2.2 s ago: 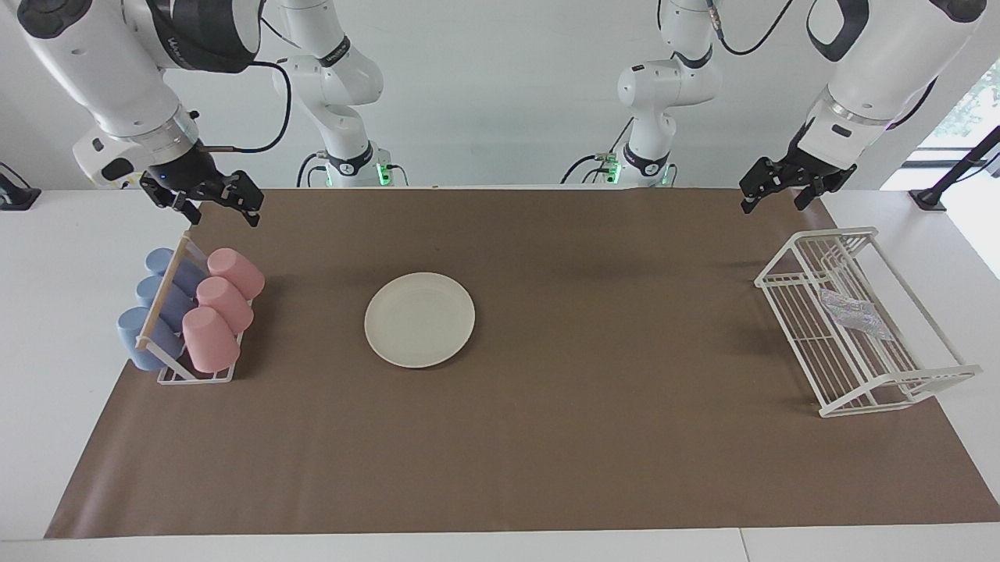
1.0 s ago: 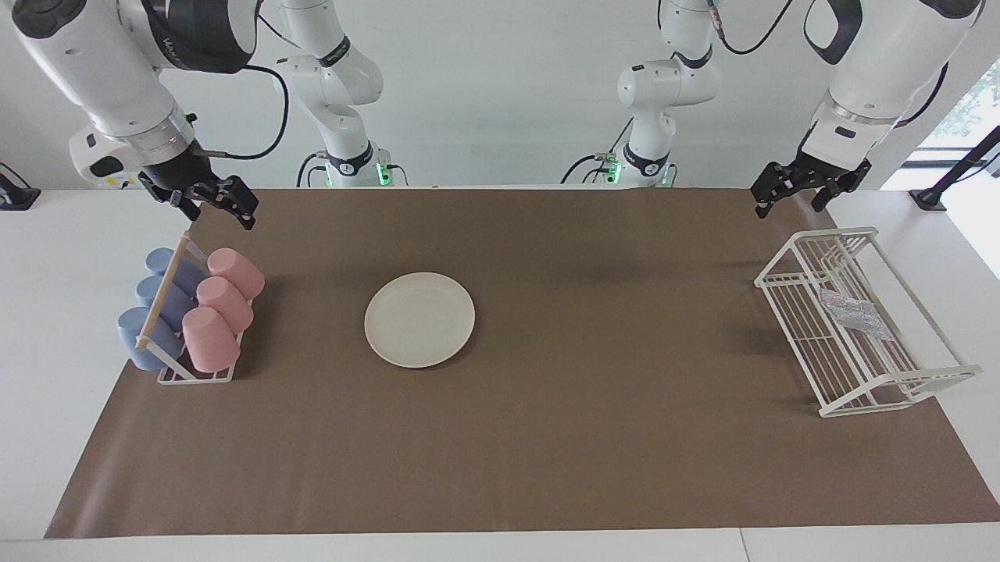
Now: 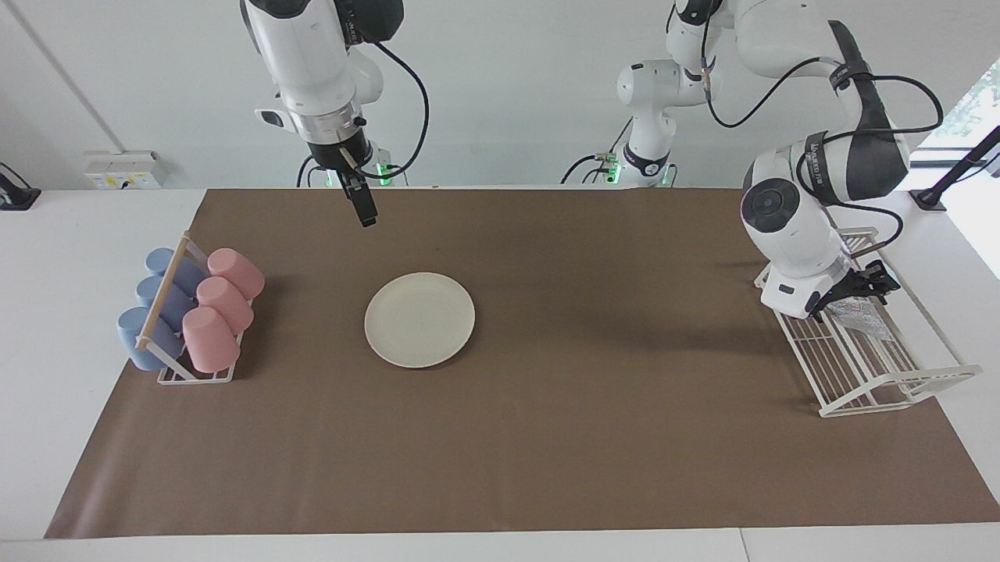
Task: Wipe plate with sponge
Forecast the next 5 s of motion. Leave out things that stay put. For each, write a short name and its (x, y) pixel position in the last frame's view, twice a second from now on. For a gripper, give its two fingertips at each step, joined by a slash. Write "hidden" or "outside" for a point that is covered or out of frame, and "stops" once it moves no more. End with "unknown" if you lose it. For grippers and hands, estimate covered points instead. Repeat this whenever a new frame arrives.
silver mesh sponge: (855, 314) (856, 316) (858, 318) (867, 323) (861, 302) (767, 266) (710, 244) (664, 235) (616, 228) (572, 227) (565, 226)
robot's left gripper: (823, 317)/(882, 299) (819, 327)/(873, 306) (837, 324)/(864, 313) (851, 320)/(855, 318) (850, 294)/(853, 292) (760, 267)/(763, 266) (718, 242)/(719, 242) (655, 231)/(655, 232) (611, 231)/(610, 232) (580, 226)/(580, 228) (574, 226)/(574, 227)
robot's right gripper: (349, 187)/(367, 225) (390, 190)/(398, 228) (406, 191)/(412, 228) (419, 193)/(426, 229) (459, 196)/(467, 235) (491, 215)/(501, 255) (492, 211)/(501, 251) (495, 209)/(503, 250) (504, 212)/(513, 251) (513, 206)/(524, 245) (517, 207)/(528, 245)

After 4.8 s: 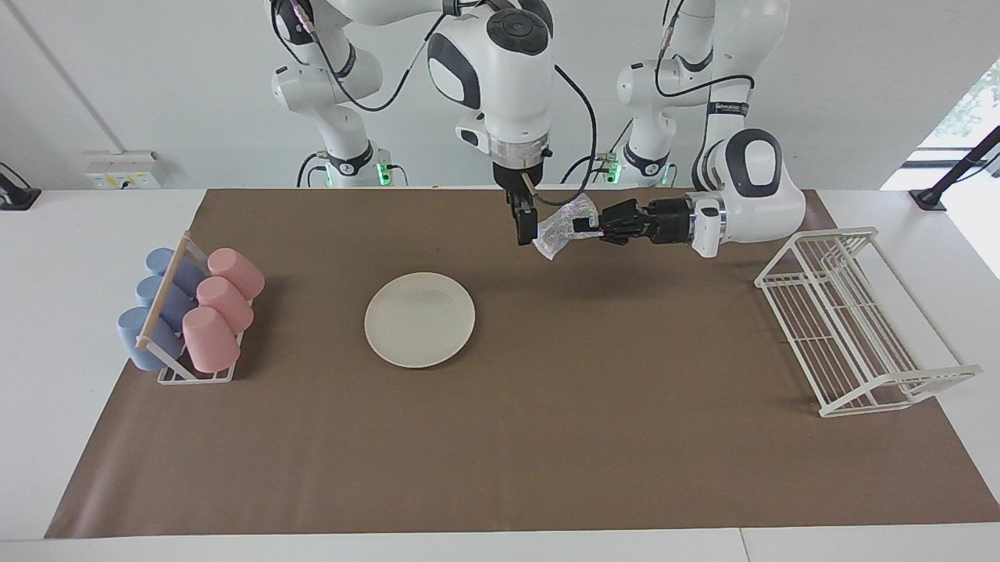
silver mesh sponge: (566, 226) (564, 226) (560, 226) (558, 225) (558, 223) (557, 223) (544, 234) (471, 280) (451, 289) (441, 293) (424, 303)
robot's left gripper: (576, 226)/(576, 227) (574, 226)/(574, 228) (570, 225)/(570, 226) (569, 224)/(569, 226) (567, 223)/(567, 225) (566, 223)/(565, 224) (575, 212)/(571, 230) (582, 208)/(577, 231) (628, 218)/(632, 240) (642, 218)/(665, 234) (631, 236)/(667, 245)
robot's right gripper: (513, 206)/(523, 245) (530, 205)/(539, 243) (545, 205)/(556, 240) (543, 208)/(554, 244) (545, 224)/(550, 240) (546, 234)/(548, 237) (530, 245)/(532, 249) (461, 291)/(462, 295) (435, 301)/(436, 305) (432, 303)/(433, 307) (423, 311)/(424, 314)

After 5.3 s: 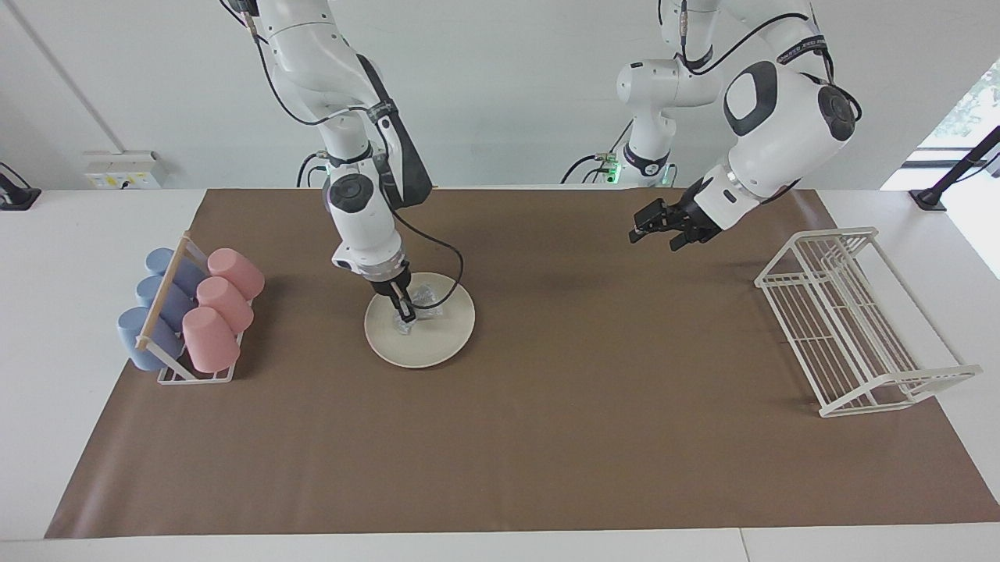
silver mesh sponge: (416, 309) (407, 313) (454, 301) (439, 310) (403, 323) (444, 307) (463, 297) (499, 256) (517, 235) (521, 229) (525, 223)
robot's left gripper: (635, 239)/(673, 247) (650, 250)/(688, 254) (653, 253)/(691, 256) (655, 257)/(693, 260) (655, 259)/(694, 262) (656, 261)/(695, 263) (657, 261)/(695, 264) (634, 252)/(664, 259) (620, 227)/(637, 249) (577, 205)/(587, 235) (545, 198)/(557, 228)
robot's right gripper: (404, 319)/(405, 323) (392, 324)/(394, 328) (456, 308)/(458, 312) (421, 325)/(422, 328) (400, 332)/(402, 335) (450, 313)/(451, 317) (452, 313)/(453, 316) (481, 271)/(482, 275) (516, 231)/(518, 235) stops

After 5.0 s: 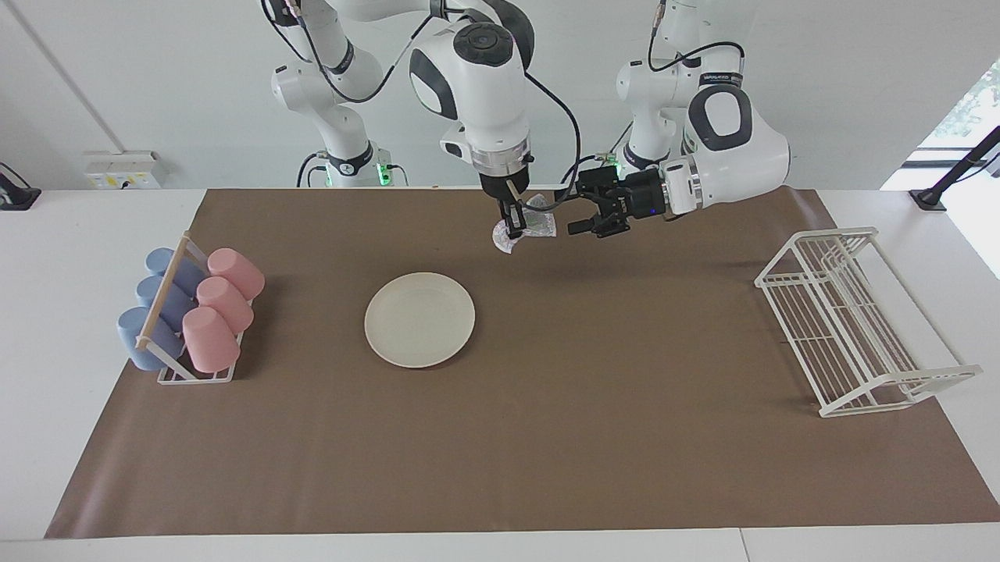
silver mesh sponge: (525, 223) (523, 225) (522, 226) (523, 229) (530, 235) (552, 244) (597, 257) (658, 273) (692, 274) (741, 266) (791, 259)
robot's left gripper: (545, 198)/(558, 228) (536, 211)/(541, 222) (535, 214)/(535, 216) (535, 215)/(536, 216) (545, 219)/(546, 220) (579, 235)/(580, 236) (615, 246)/(616, 247) (671, 259)/(672, 259) (706, 248)/(708, 248) (736, 232)/(739, 231) (785, 240)/(787, 239)
robot's right gripper: (513, 234)/(514, 239) (511, 236)/(512, 240) (510, 237)/(511, 241) (501, 231)/(509, 251) (426, 229)/(461, 254) (351, 218)/(400, 229) (308, 229)/(360, 230) (280, 233)/(333, 233) (254, 235)/(307, 235) (253, 235)/(307, 235) (224, 234)/(279, 235)

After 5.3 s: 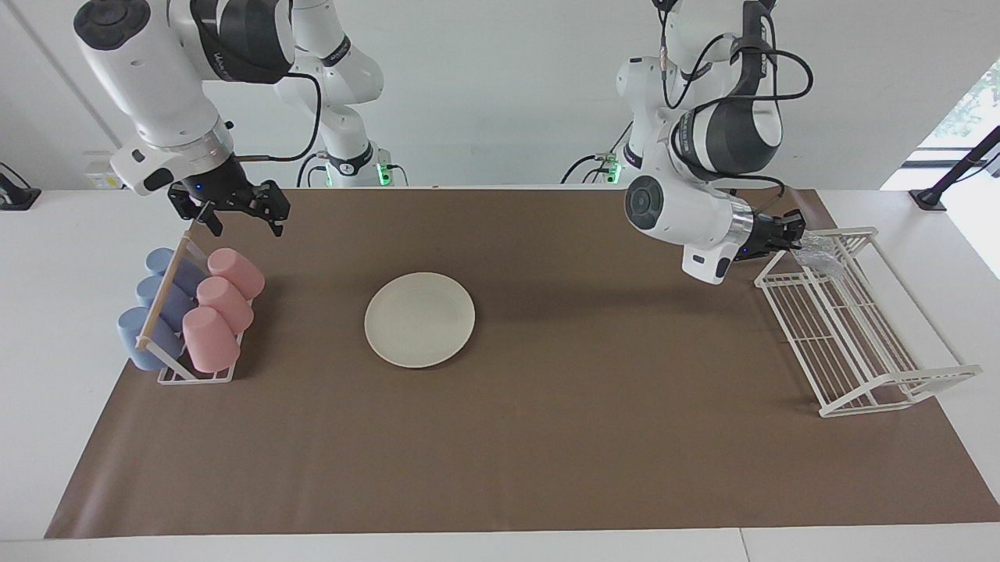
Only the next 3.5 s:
silver mesh sponge: (817, 254) (853, 288) (847, 302) stops
robot's left gripper: (809, 259)/(811, 258) (843, 288)/(845, 287) (825, 295)/(827, 294) (811, 303)/(835, 292) (788, 308)/(837, 285) (783, 272)/(831, 248) (779, 192)/(828, 180) (745, 199)/(793, 190)

